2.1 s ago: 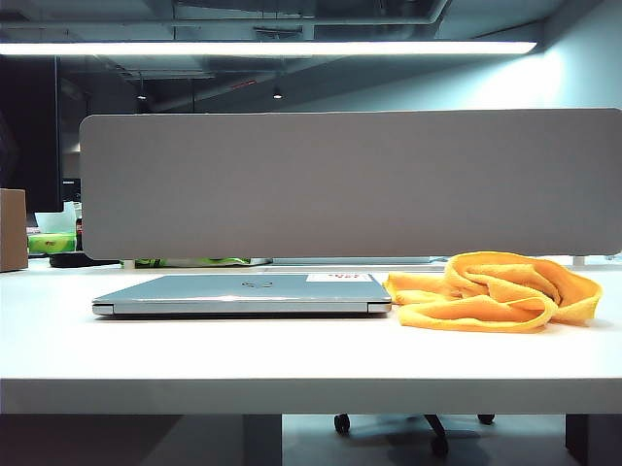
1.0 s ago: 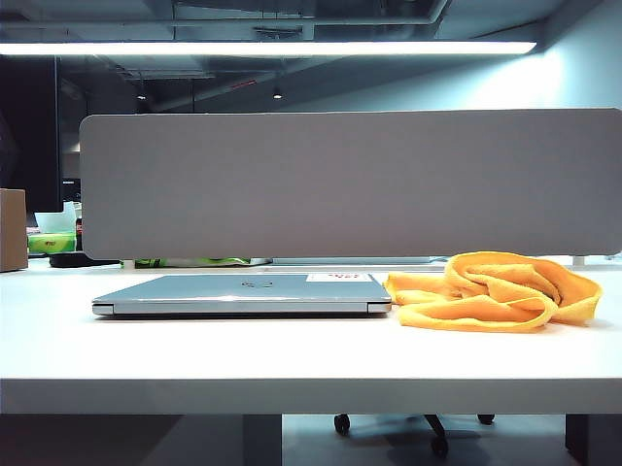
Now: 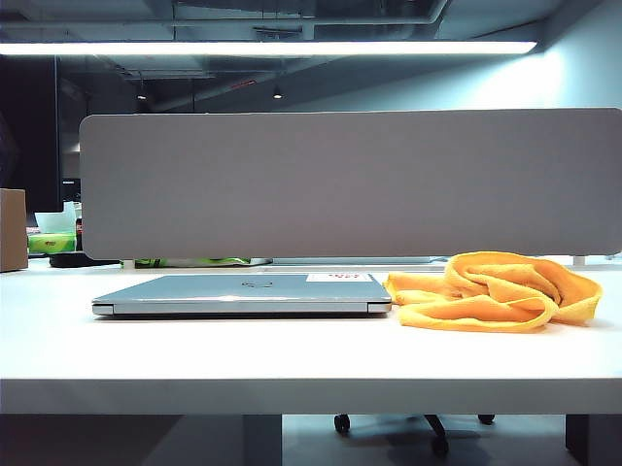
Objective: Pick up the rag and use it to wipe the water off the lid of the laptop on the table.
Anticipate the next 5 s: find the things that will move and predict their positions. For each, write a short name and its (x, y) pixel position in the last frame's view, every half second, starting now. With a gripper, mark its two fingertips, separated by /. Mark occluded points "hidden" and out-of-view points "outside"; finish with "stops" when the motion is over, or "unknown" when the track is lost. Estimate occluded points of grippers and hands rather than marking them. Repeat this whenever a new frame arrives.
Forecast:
yellow rag: (499, 294) (499, 294) (499, 294) (499, 294) (499, 294) (499, 294) (496, 292) (474, 260) (383, 168) (291, 212) (271, 274)
robot's right gripper: outside outside outside (527, 49)/(568, 44) (472, 214)/(521, 222) (477, 275)/(531, 276) (498, 293)/(524, 292) (475, 245)/(476, 245) (373, 92)/(374, 92) (290, 190)/(291, 190) (247, 290)/(248, 290)

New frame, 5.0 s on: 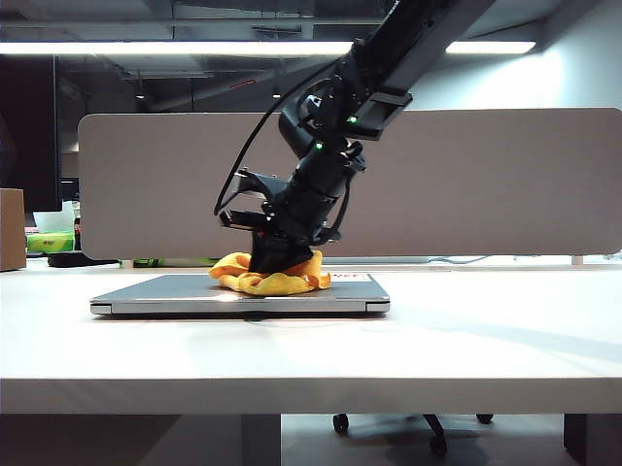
yellow rag: (271, 275) (216, 280) (357, 246) (488, 235) (488, 279) (488, 293) stops
robot's right gripper: (246, 290)/(247, 291) (194, 294)/(195, 294) (385, 185)/(386, 185) (450, 171)/(452, 171) (456, 294)/(512, 288) (483, 104)/(515, 105) outside outside outside outside outside

